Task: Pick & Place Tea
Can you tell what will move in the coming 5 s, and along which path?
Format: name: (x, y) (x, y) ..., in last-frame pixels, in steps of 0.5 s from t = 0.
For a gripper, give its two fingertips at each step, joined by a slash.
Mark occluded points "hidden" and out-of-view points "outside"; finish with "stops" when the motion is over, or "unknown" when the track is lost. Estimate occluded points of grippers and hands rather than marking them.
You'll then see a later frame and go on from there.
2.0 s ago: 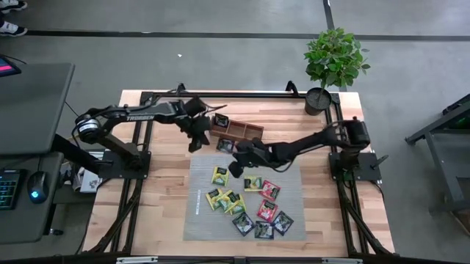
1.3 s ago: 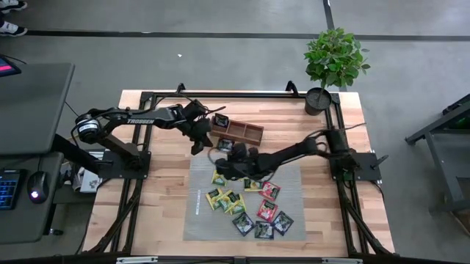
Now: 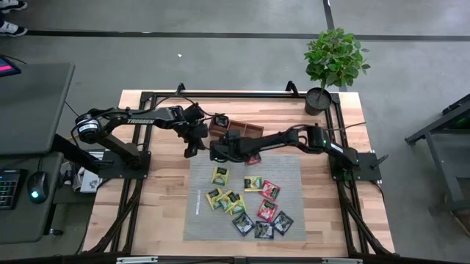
robot's left gripper: (205, 149)/(205, 149) (205, 148)/(205, 148) (205, 148)/(205, 148) (210, 154)/(210, 156) (209, 156)/(209, 160) (209, 157)/(209, 161) (210, 157)/(209, 162) (210, 157)/(209, 161) (210, 157)/(209, 161) (210, 158)/(209, 162) (213, 162)/(213, 165)
robot's right gripper: (229, 142)/(229, 142) (230, 144)/(230, 144) (230, 152)/(230, 152) (229, 160)/(229, 160) (228, 162)/(228, 162) (228, 160)/(228, 160) (229, 161)/(229, 161) (232, 166)/(232, 166) stops

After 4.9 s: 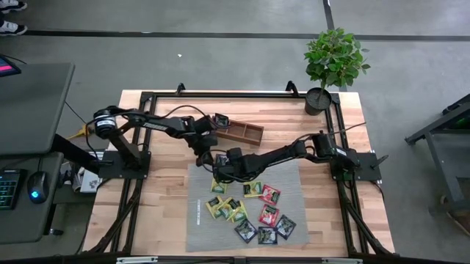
black tea bag: (223, 161) (222, 161) (220, 161) (218, 161) (216, 161) (213, 156) (210, 140) (200, 131) (202, 130) (209, 127) (213, 127)
robot's left gripper: (213, 161)/(214, 165) (214, 162)/(214, 165) (215, 161)/(215, 165) (216, 162)/(217, 165) (215, 164)/(215, 164) (213, 162)/(213, 162) (207, 136)/(207, 136) (194, 129)/(194, 129) (198, 124)/(198, 124) (202, 124)/(202, 124) (208, 124)/(208, 124)
robot's right gripper: (230, 167)/(230, 167) (230, 167)/(230, 167) (228, 170)/(228, 170) (225, 172)/(225, 172) (225, 171)/(225, 171) (232, 163)/(232, 163) (231, 156)/(231, 156) (214, 137)/(214, 137) (216, 133)/(216, 133) (219, 132)/(221, 127) (218, 130)/(221, 122)

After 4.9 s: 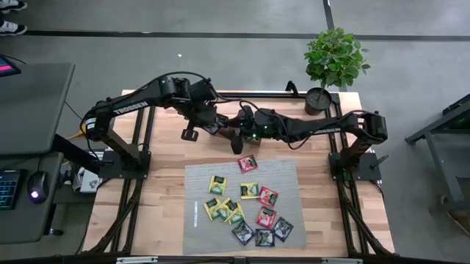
black tea bag: (212, 127) (215, 126) (215, 123) (213, 119) (210, 109) (209, 106) (211, 105) (211, 105) (211, 105) (211, 107) (212, 111)
robot's left gripper: (207, 124)/(207, 124) (211, 123)/(211, 123) (211, 121)/(211, 121) (200, 104)/(200, 104) (203, 96)/(203, 96) (197, 88)/(197, 92) (204, 90)/(203, 102) (207, 96)/(206, 103) (205, 98)/(205, 98) (203, 98)/(203, 98) (211, 109)/(211, 109)
robot's right gripper: (218, 131)/(221, 123) (220, 129)/(222, 124) (222, 124)/(222, 124) (222, 123)/(222, 123) (219, 113)/(219, 113) (219, 110)/(219, 110) (219, 108)/(219, 108) (219, 108)/(219, 108) (220, 106)/(220, 104) (223, 110)/(230, 99) (263, 117)/(270, 106)

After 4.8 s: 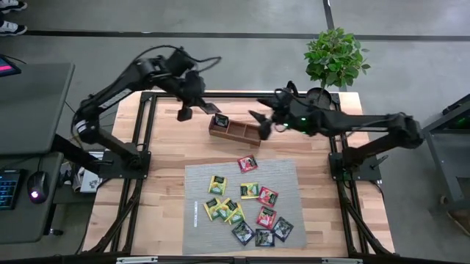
black tea bag: (210, 109) (215, 114) (220, 118) (220, 119) (221, 120) (221, 121) (221, 121) hidden hidden hidden hidden
robot's left gripper: (206, 105)/(206, 105) (215, 114)/(215, 114) (219, 114)/(219, 114) (218, 115)/(218, 115) (219, 118)/(219, 118) (219, 118)/(219, 118) (220, 112)/(218, 118) (231, 96)/(229, 103) (232, 106)/(230, 113) (235, 136)/(233, 144) (228, 174)/(226, 183)
robot's right gripper: (250, 112)/(257, 102) (267, 120)/(274, 109) (267, 121)/(274, 110) (267, 121)/(274, 110) (267, 121)/(274, 110) (267, 121)/(274, 111) (267, 122)/(274, 111) (273, 130)/(279, 119) (290, 140)/(294, 129) (296, 150)/(297, 138) (297, 162)/(298, 150)

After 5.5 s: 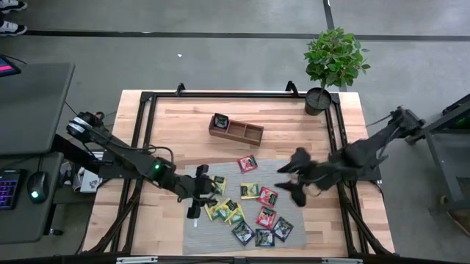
robot's left gripper: (219, 194)/(218, 202) (220, 197)/(221, 204) (220, 212)/(220, 213) (224, 216)/(224, 216) stops
robot's right gripper: (274, 186)/(276, 173) (246, 207)/(249, 195) (247, 205)/(248, 193) (241, 202)/(245, 193) (241, 204)/(245, 194) (236, 204)/(240, 197) (231, 207)/(235, 200) (229, 209)/(233, 202) (230, 210)/(234, 202) stops

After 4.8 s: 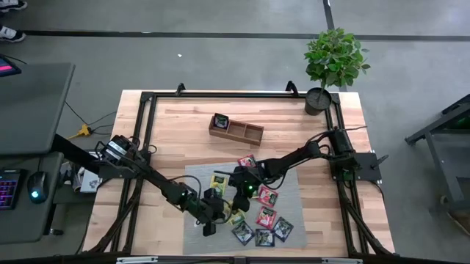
yellow tea bag: (228, 209) (228, 209) (228, 210) (229, 210) (231, 211) (242, 197) (247, 168) (243, 128) (241, 126) stops
robot's left gripper: (223, 215)/(223, 215) (224, 215)/(224, 215) (224, 215)/(224, 215) (224, 216)/(224, 216) (223, 220)/(223, 220) (216, 193)/(216, 193) (207, 180)/(207, 180) (209, 159)/(209, 159) (207, 144)/(207, 144) (205, 135)/(205, 135) (205, 137)/(205, 137)
robot's right gripper: (232, 212)/(234, 205) (233, 213)/(235, 208) (234, 211)/(234, 210) (234, 209)/(234, 209) (233, 209)/(233, 209) (244, 200)/(244, 200) (258, 166)/(258, 166) (244, 117)/(244, 117) (246, 120)/(246, 120) (240, 121)/(240, 121) (240, 120)/(240, 120)

